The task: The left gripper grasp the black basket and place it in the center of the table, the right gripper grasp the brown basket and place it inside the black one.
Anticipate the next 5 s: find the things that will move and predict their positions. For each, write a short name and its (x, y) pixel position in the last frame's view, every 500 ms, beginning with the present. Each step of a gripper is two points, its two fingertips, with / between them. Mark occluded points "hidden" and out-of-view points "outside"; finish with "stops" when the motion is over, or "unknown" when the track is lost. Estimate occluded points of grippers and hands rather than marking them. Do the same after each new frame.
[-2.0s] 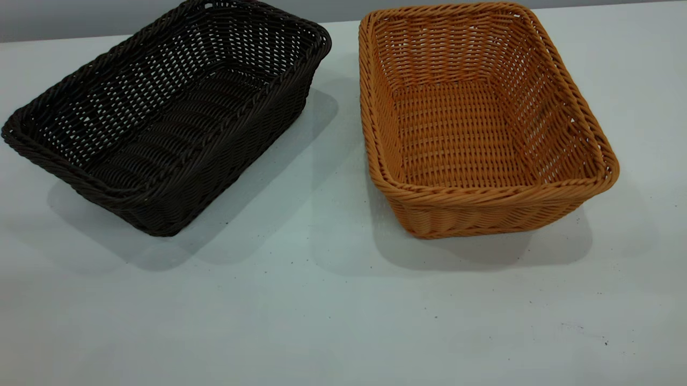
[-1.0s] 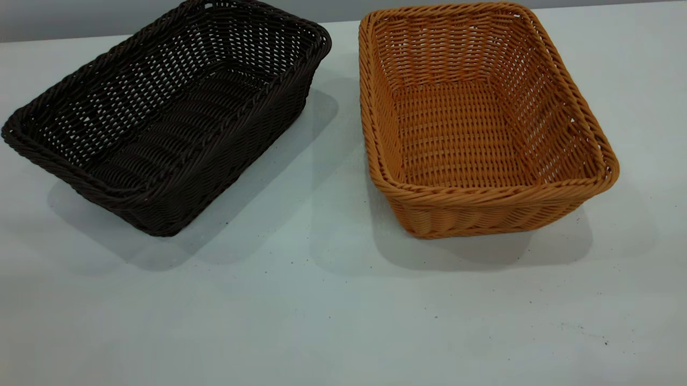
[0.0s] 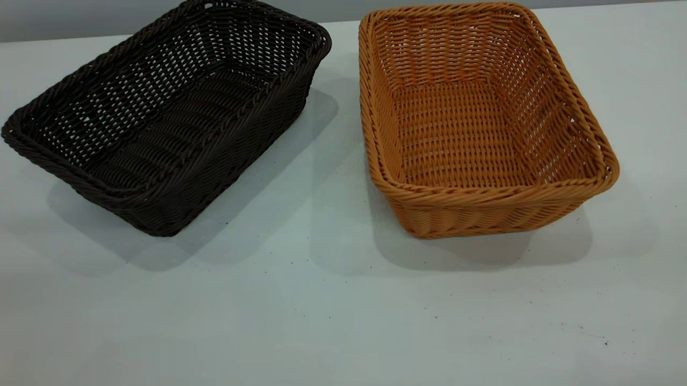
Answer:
right gripper: outside outside outside outside outside (579, 56)/(595, 137) (491, 135)/(523, 216) (453, 167)/(490, 244) (460, 160)/(491, 231) (456, 167)/(484, 234) (440, 183)/(468, 244)

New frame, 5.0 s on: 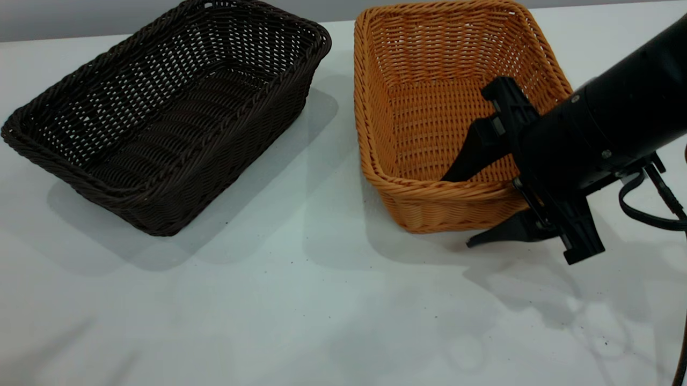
black wicker basket: (172, 116) (157, 117) (133, 123) stops
brown wicker basket: (472, 117) (442, 116) (444, 116) (471, 111) (498, 130) (495, 135) (455, 91) (469, 38) (476, 0) stops
left gripper: outside outside outside outside outside outside outside outside (106, 112)/(60, 37) (155, 170)/(88, 124) (141, 201)/(105, 175)
right gripper: (439, 184)/(467, 244) (440, 188)/(446, 223) (465, 205)/(469, 234) (516, 226)/(522, 254) (572, 211)/(583, 234) (592, 196)/(615, 212) (597, 137)/(640, 144) (626, 59)/(668, 61) outside outside outside

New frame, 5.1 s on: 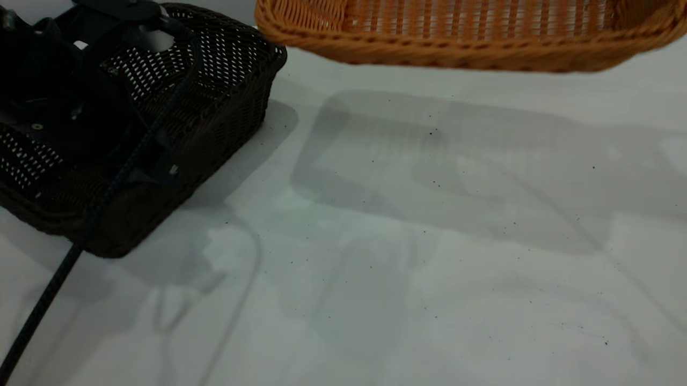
black wicker basket: (131, 128) (174, 148) (248, 179) (301, 196) (299, 185) (296, 186) stops
brown wicker basket: (477, 0) hidden hidden hidden hidden hidden hidden (356, 0) (263, 14) (257, 47) (255, 76)
left gripper: (137, 205)/(107, 182) (164, 234)/(154, 219) (213, 261)/(206, 240) (249, 275)/(243, 250) (250, 261)/(245, 236) (252, 268)/(246, 230) (277, 225)/(260, 147) (299, 106)/(273, 0) outside outside outside
right gripper: outside outside outside outside outside outside outside outside outside (444, 29)/(483, 16) (437, 60)/(479, 47)

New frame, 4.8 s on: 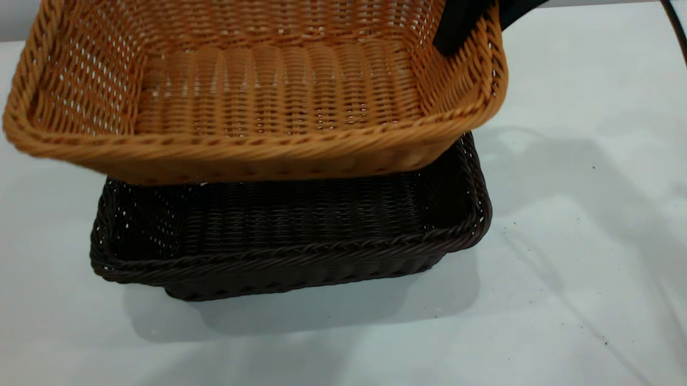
brown wicker basket: (259, 64) (248, 94) (253, 114) (263, 126) (262, 131) (263, 132) (268, 137) (273, 141) stops
right gripper: (441, 50)/(482, 39) (430, 74)/(473, 60) (427, 95)/(471, 80) (428, 113)/(471, 96) (428, 121)/(470, 105) (426, 116)/(471, 103) (423, 99)/(472, 96) (420, 82)/(473, 89) (434, 69)/(486, 76) outside outside

